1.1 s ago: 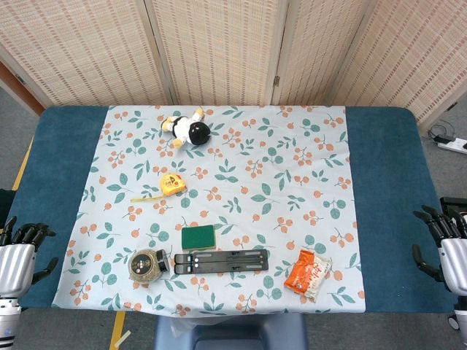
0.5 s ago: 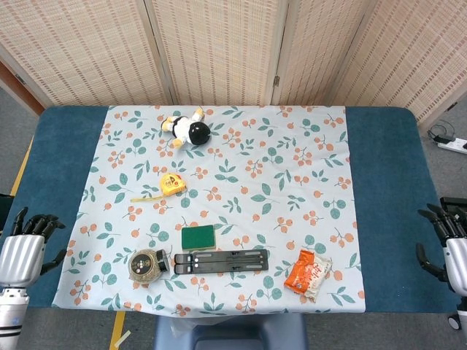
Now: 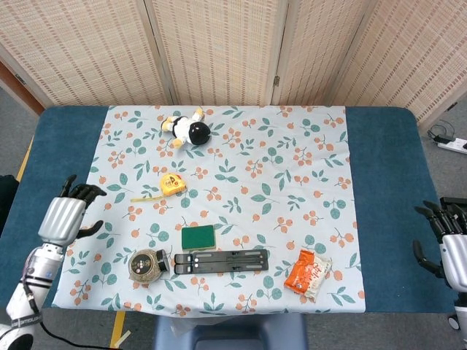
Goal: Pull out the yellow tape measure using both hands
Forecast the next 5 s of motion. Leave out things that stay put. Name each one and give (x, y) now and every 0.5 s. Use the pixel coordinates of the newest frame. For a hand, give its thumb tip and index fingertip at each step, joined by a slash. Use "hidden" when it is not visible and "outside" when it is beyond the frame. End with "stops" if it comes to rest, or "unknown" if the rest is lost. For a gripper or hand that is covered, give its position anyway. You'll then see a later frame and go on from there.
yellow tape measure: (172, 184) (172, 184) (172, 184) (173, 184) (170, 180) (171, 180) (173, 180) (185, 181) (210, 179) (228, 179) (234, 181)
left robot hand: (102, 222)/(107, 194) (150, 203)/(155, 166) (170, 200)/(173, 160) (177, 198)/(178, 159) (169, 191)/(166, 157) (173, 193)/(172, 168) (175, 191)/(174, 169) (189, 192)/(188, 169) (213, 191)/(212, 166) (232, 192)/(231, 166) (238, 193)/(236, 167)
right robot hand: (415, 241)/(414, 208) (419, 240)/(419, 208) (420, 240)/(421, 208) (422, 241)/(423, 209) (421, 242)/(421, 210) (425, 243)/(425, 211) (421, 242)/(422, 210) (397, 234)/(396, 202) (331, 214)/(325, 179) (279, 201)/(278, 157) (257, 197)/(255, 153)

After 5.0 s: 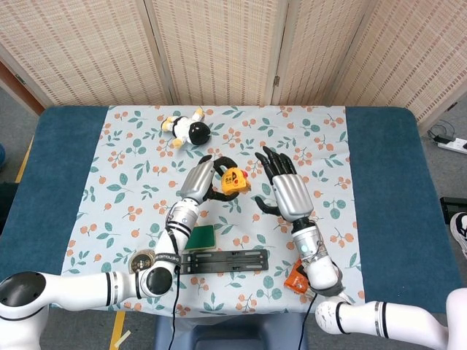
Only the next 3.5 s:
yellow tape measure: (234, 181) (237, 184) (236, 184) (235, 183) (234, 181) (228, 179) (209, 177) (191, 176)
left robot hand: (238, 193)/(236, 167) (241, 196)/(240, 169) (241, 197)/(239, 170) (239, 196)/(238, 169) (238, 194)/(236, 167) (232, 191)/(230, 165) (213, 189)/(211, 163) (195, 188)/(193, 163)
right robot hand: (257, 197)/(255, 153) (249, 195)/(249, 151) (246, 194)/(247, 150) (251, 187)/(256, 144) (257, 183)/(259, 153) (261, 179)/(259, 173) (282, 175)/(280, 172) (306, 173)/(303, 169)

